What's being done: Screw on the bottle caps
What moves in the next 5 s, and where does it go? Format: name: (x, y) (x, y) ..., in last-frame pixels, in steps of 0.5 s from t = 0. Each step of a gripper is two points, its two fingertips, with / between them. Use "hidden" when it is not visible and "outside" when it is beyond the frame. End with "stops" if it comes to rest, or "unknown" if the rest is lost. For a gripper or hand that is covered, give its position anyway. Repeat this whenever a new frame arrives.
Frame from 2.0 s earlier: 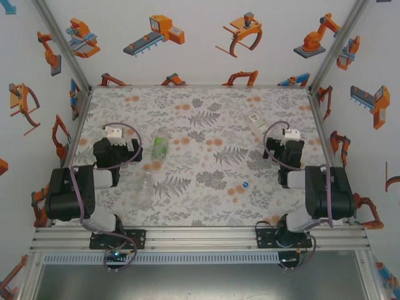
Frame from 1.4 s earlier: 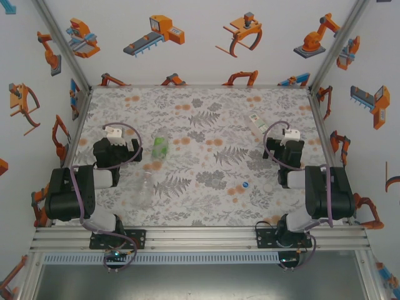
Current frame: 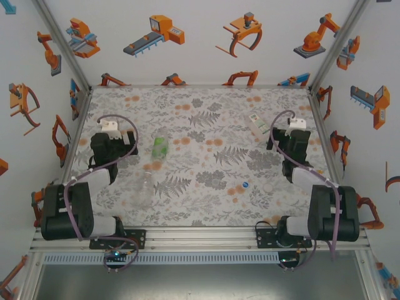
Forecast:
clear bottle with cream and green label: (260, 129) (260, 129) (260, 129) (260, 129) (260, 129) (260, 129) (258, 127) (229, 127) (204, 139) (194, 144) (193, 145)
robot's left gripper: (115, 135)/(135, 134) (118, 127)/(139, 124) (132, 128)/(151, 128) (132, 136)/(151, 136) (132, 136)/(151, 136) (132, 136)/(151, 136) (130, 136)/(149, 135) (136, 125)/(154, 127) (153, 126)/(167, 137) (172, 139)/(182, 157) (180, 143)/(190, 160)
robot's right gripper: (274, 130)/(297, 133) (272, 121)/(290, 124) (259, 127)/(273, 125) (256, 128)/(269, 123) (254, 132)/(264, 127) (255, 131)/(263, 127) (253, 129)/(261, 125) (222, 127)/(227, 117) (200, 149)/(198, 136) (192, 155)/(187, 146) (189, 158)/(183, 150)

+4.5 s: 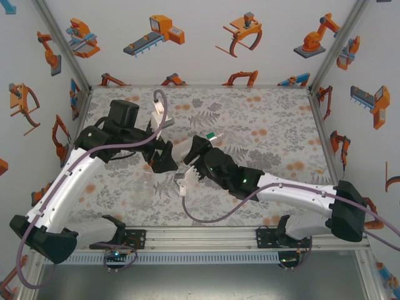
clear bottle with cream and green label: (194, 144) (193, 145) (192, 146) (192, 147) (179, 134) (165, 120) (160, 117) stops
robot's left gripper: (172, 140)/(182, 157) (180, 143)/(190, 160) (185, 146)/(192, 160) (187, 151)/(192, 161) (172, 138)/(179, 147) (160, 126)/(168, 135) (158, 125)/(166, 133) stops
robot's right gripper: (192, 155)/(187, 146) (189, 158)/(183, 150) (188, 158)/(182, 150) (189, 159)/(183, 151) (192, 159)/(186, 148) (204, 140)/(215, 122) (219, 145)/(235, 140) (250, 164)/(264, 167) (268, 179)/(279, 184) stops

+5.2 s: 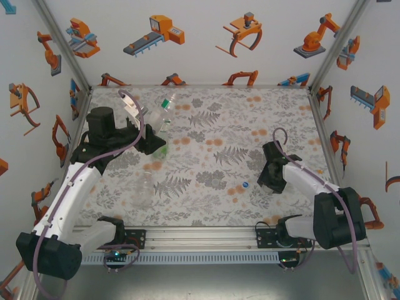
clear bottle with cream and green label: (160, 116) (160, 116) (163, 119) (171, 133) (182, 156) (186, 162) (187, 164) (187, 165) (187, 166) stops
white bottle cap: (267, 187) (267, 187) hidden hidden (226, 154) (221, 155) (217, 158) (215, 160) (214, 161) stops
robot's left gripper: (157, 124)/(165, 132) (157, 124)/(165, 132) (159, 125)/(167, 132) (174, 139)/(178, 149) (181, 157)/(182, 171) (182, 160)/(182, 175) (182, 162)/(182, 177) (182, 163)/(182, 177) (182, 165)/(181, 179) (181, 168)/(180, 182) (183, 169)/(181, 183)
robot's right gripper: (267, 177)/(277, 182) (267, 177)/(276, 181) (266, 173)/(274, 176) (248, 148)/(255, 149) (228, 142)/(232, 135) (219, 153)/(220, 143) (213, 155)/(213, 145) (212, 156)/(211, 146) (211, 158)/(210, 147) (209, 161)/(208, 150) (212, 165)/(211, 153)

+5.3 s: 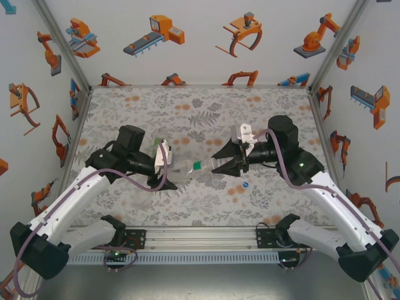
clear bottle with cream and green label: (186, 169) (185, 168) (183, 166) (181, 160) (182, 160) (184, 160) (186, 162) stops
white bottle cap: (214, 164) (212, 163) (208, 159) (204, 154) (204, 153) (208, 152) (212, 155) stops
robot's left gripper: (183, 169)/(181, 183) (181, 168)/(180, 182) (178, 164)/(178, 178) (174, 161)/(176, 175) (175, 160)/(177, 174) (180, 159)/(181, 173) (183, 162)/(183, 176) stops
robot's right gripper: (212, 164)/(211, 153) (209, 162)/(209, 151) (205, 148)/(208, 144) (204, 140)/(208, 145) (204, 138)/(209, 145) (208, 136)/(217, 139) (220, 156)/(224, 138) (212, 158)/(212, 141) (211, 158)/(210, 143) stops

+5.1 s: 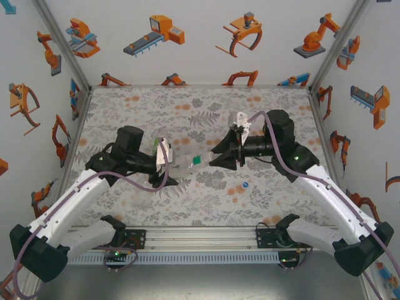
clear bottle with cream and green label: (186, 164) (184, 160) (184, 159) (185, 159) (186, 160) (186, 160) (186, 161) (186, 161) (185, 160) (182, 158) (182, 157)
white bottle cap: (212, 157) (208, 153) (207, 151) (210, 152) (211, 152) (212, 153) (212, 153) (211, 153) (211, 153) hidden (204, 148)
robot's left gripper: (183, 164)/(182, 179) (179, 159)/(180, 173) (177, 160)/(179, 174) (182, 160)/(183, 174) (183, 161)/(183, 175) (183, 161)/(183, 176) (183, 161)/(183, 175) (183, 161)/(183, 175) (183, 162)/(183, 176) (178, 158)/(180, 172) (175, 157)/(179, 170)
robot's right gripper: (209, 154)/(209, 144) (209, 138)/(212, 139) (207, 138)/(211, 143) (213, 136)/(219, 136) (216, 153)/(218, 137) (210, 157)/(209, 140) (209, 155)/(208, 140) (209, 154)/(208, 141) (207, 150)/(207, 140) (205, 135)/(209, 136) (206, 136)/(210, 141)

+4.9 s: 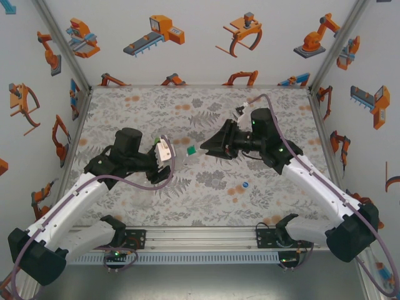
robot's left gripper: (175, 157)/(178, 170) (179, 156)/(181, 170) (182, 160)/(183, 174) (183, 160)/(183, 175) (183, 161)/(183, 175) (183, 161)/(183, 175) (181, 159)/(182, 173) (178, 154)/(181, 168) stops
robot's right gripper: (206, 136)/(210, 141) (206, 134)/(212, 138) (215, 148)/(218, 133) (211, 156)/(210, 136) (208, 154)/(207, 137) (208, 152)/(207, 140) (206, 142)/(208, 134) (208, 133)/(213, 136) (205, 132)/(212, 138) (193, 133)/(200, 137) (192, 133)/(198, 136)

